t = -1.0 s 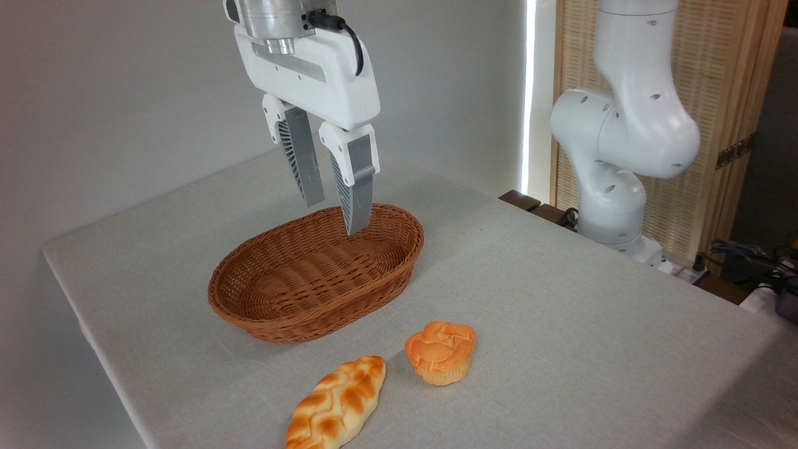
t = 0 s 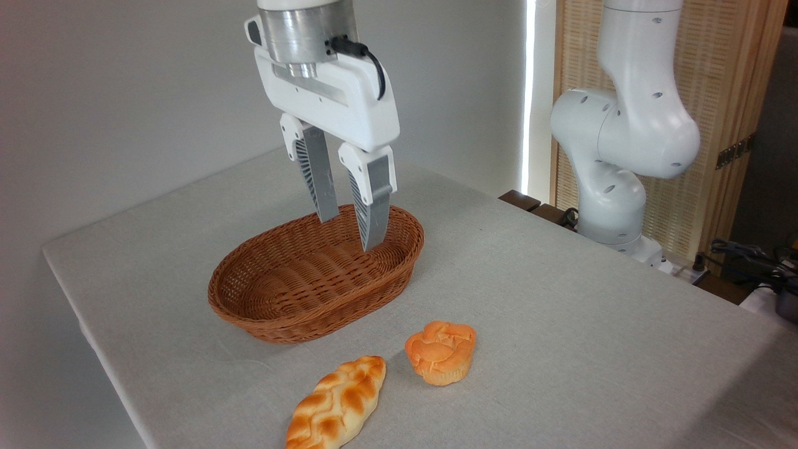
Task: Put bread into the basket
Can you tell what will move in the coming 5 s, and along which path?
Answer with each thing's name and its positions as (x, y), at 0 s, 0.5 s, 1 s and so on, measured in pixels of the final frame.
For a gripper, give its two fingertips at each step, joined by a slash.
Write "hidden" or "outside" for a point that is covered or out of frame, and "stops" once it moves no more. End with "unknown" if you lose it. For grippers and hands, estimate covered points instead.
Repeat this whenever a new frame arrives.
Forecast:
braided bread loaf: (334, 408) (332, 409) (329, 410) (327, 410) (326, 408) (311, 335) (287, 247) (299, 270) (307, 292) stops
robot gripper: (329, 220)/(373, 249) (323, 285)/(369, 314) (316, 350)/(366, 378) (311, 402)/(360, 428) (314, 401)/(345, 420) (298, 319)/(325, 339) (279, 240)/(295, 253) (288, 257)/(307, 274) (279, 247)/(309, 271) (285, 233)/(327, 259) (308, 220)/(353, 252)

